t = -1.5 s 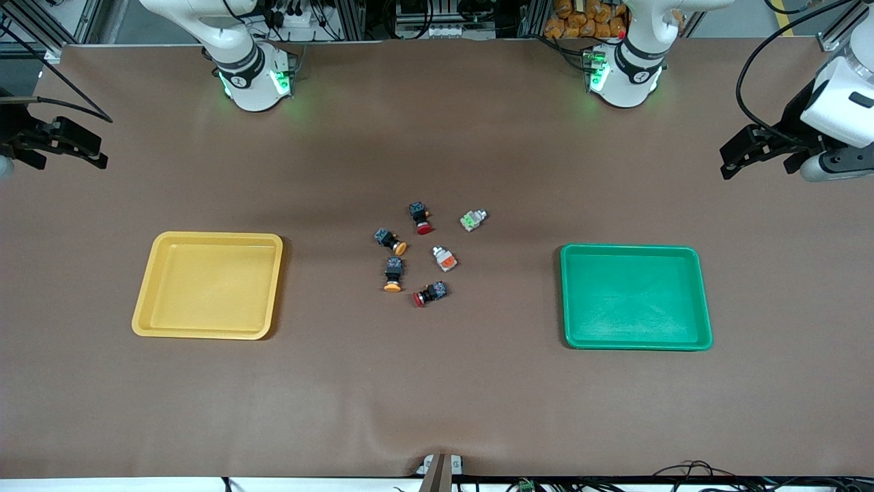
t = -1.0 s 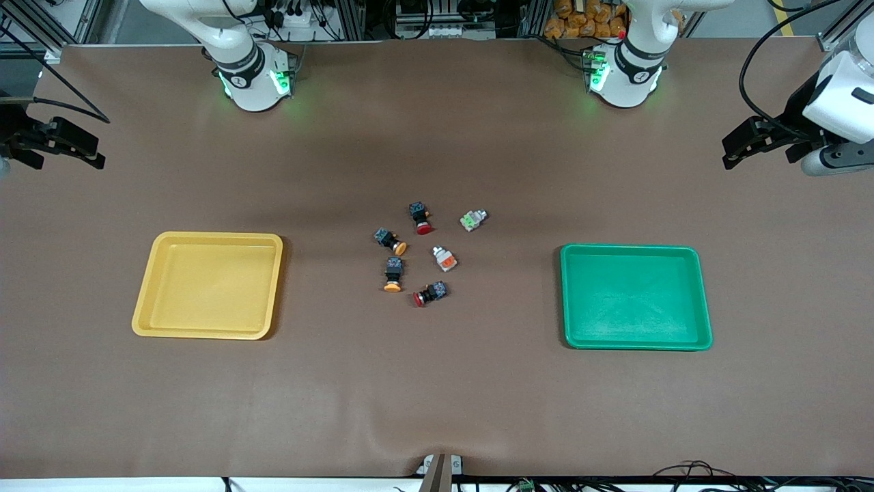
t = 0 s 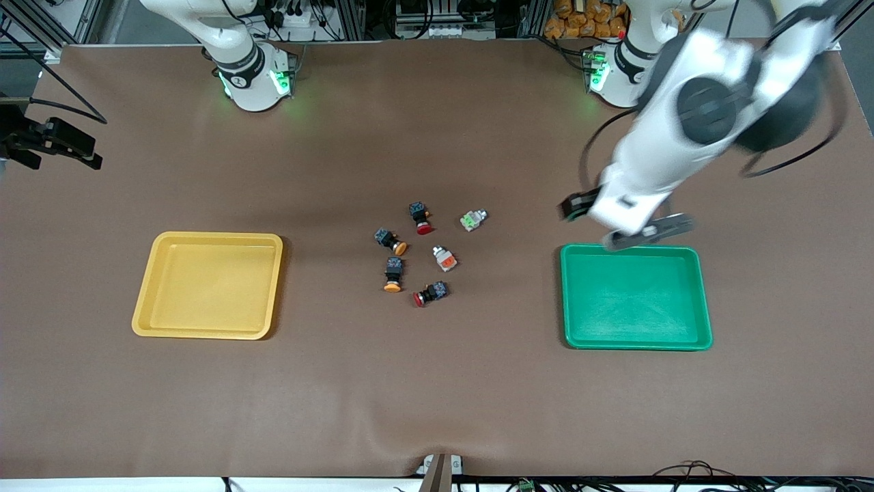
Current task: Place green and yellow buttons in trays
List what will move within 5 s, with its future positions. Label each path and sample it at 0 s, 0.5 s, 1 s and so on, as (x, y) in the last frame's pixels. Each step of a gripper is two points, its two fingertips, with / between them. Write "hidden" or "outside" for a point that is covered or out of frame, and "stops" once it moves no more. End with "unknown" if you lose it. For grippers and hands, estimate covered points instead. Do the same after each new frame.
yellow-capped black button: (393, 275) (393, 275) (393, 275) (393, 275) (393, 275) (393, 275) (393, 275) (393, 275) (389, 280) (380, 289) (372, 298)
robot's left gripper: (574, 218)/(619, 205) (481, 245)/(516, 226) (468, 245)/(498, 224) (467, 239)/(495, 220) (467, 234)/(495, 216) (464, 231)/(488, 216) (467, 236)/(487, 223) (554, 263)/(578, 251) (623, 274)/(647, 263) (639, 286)/(662, 275) (664, 303)/(688, 293)
robot's right gripper: (43, 164)/(99, 164) (43, 164)/(99, 164) (50, 170)/(106, 170) (84, 218)/(133, 219) (110, 242)/(155, 242) (176, 269)/(214, 274) (252, 273)/(289, 283) (310, 279)/(345, 291) (364, 272)/(397, 281) (376, 273)/(406, 281) (380, 289)/(391, 293)

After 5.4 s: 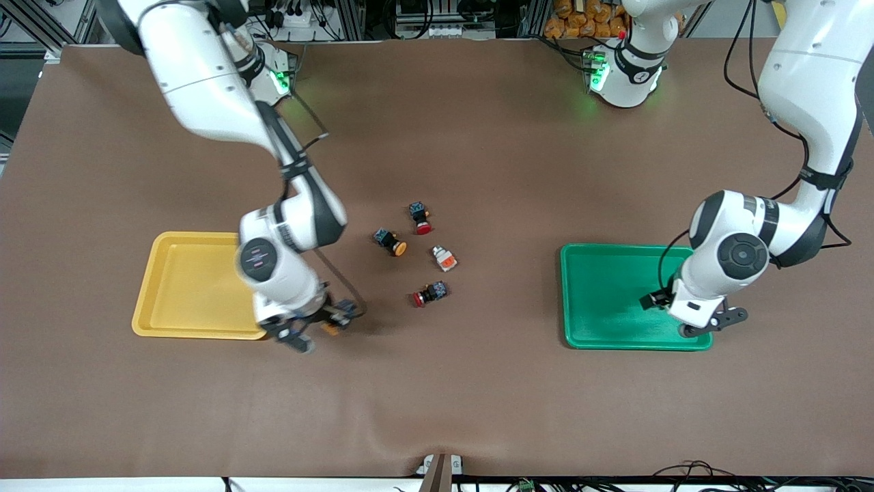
white and orange button: (444, 258) (444, 258) (444, 258) hidden hidden (466, 272) (562, 281) (620, 295) stops
yellow-capped black button: (340, 316) (240, 316) (188, 287) (181, 280) (189, 280) (190, 280) hidden (190, 280) stops
robot's left gripper: (650, 305)/(685, 292) (567, 282)/(600, 265) (450, 258)/(481, 239) (430, 267)/(458, 248) (435, 265)/(450, 255) (464, 274)/(476, 264) (566, 284)/(580, 274) (627, 296)/(641, 286) (617, 311)/(643, 294) (667, 290)/(714, 274) (691, 235)/(749, 228)
robot's right gripper: (329, 321)/(340, 327) (232, 319)/(244, 325) (184, 292)/(195, 296) (178, 285)/(189, 288) (162, 285)/(191, 292) (159, 285)/(193, 294) (241, 280)/(279, 284) (275, 271)/(314, 267) (320, 263)/(356, 252) (360, 251)/(392, 235) (382, 241)/(411, 227)

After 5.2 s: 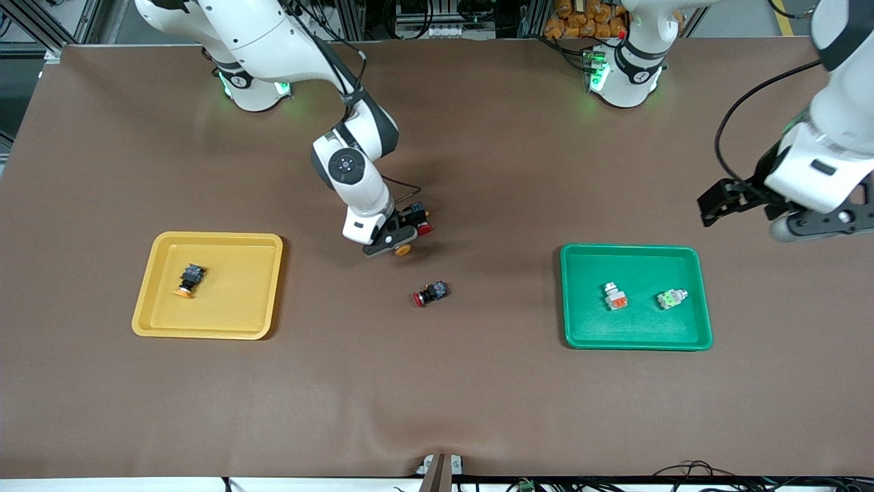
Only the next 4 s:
yellow-capped black button: (397, 242) (334, 268) (253, 279) (224, 282) stops
robot's left gripper: (706, 224)/(764, 217) (719, 216)/(780, 211) (701, 204)/(763, 201) (687, 165)/(746, 162) (690, 156)/(747, 153) (705, 154)/(760, 149) (700, 156)/(755, 151) (707, 158)/(762, 153) (721, 165)/(778, 158)
robot's right gripper: (387, 242)/(406, 234) (342, 274)/(357, 271) (227, 278)/(243, 279) (221, 278)/(236, 280) (217, 280)/(241, 284) (172, 301)/(208, 308) (96, 276)/(142, 282) (20, 185)/(78, 192) (39, 166)/(94, 172)

